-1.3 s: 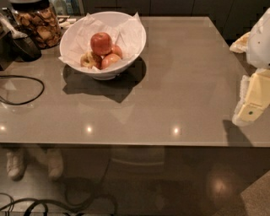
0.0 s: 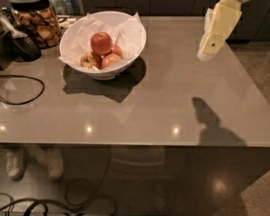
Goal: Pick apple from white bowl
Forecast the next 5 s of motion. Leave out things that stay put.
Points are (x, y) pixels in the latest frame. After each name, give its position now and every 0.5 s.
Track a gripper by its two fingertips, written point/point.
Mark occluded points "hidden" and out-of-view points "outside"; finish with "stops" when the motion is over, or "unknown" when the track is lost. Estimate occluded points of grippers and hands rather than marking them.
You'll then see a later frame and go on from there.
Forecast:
robot gripper: (203, 57)/(203, 0) (188, 52)/(190, 0) (173, 46)/(176, 0) (163, 46)/(164, 0) (153, 45)/(153, 1) (142, 44)/(140, 1) (129, 42)/(128, 1) (116, 40)/(115, 1) (110, 39)/(113, 1) (109, 39)/(116, 2) (110, 43)/(118, 7)

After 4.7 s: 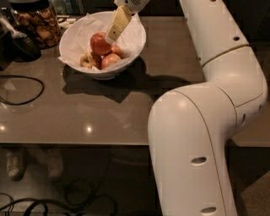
red apple: (101, 43) (101, 43) (101, 43) (101, 43) (101, 43) (101, 43) (101, 43) (101, 43) (101, 43) (101, 41) (101, 36)
robot gripper: (109, 41)/(116, 3) (109, 44)/(117, 9) (107, 47)/(115, 13) (105, 51)/(112, 18) (104, 53)/(111, 22) (104, 54)/(110, 25) (103, 53)/(108, 26) (101, 51)/(106, 29) (100, 49)/(103, 34) (99, 47)/(103, 32) (99, 42)/(103, 26)

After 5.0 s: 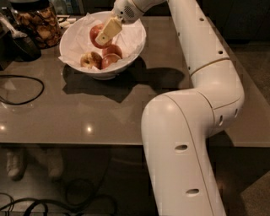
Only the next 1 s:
red apple: (101, 36) (95, 30) (86, 24)
robot gripper: (99, 42)/(103, 26) (93, 36)/(96, 19) (85, 30)/(88, 12)

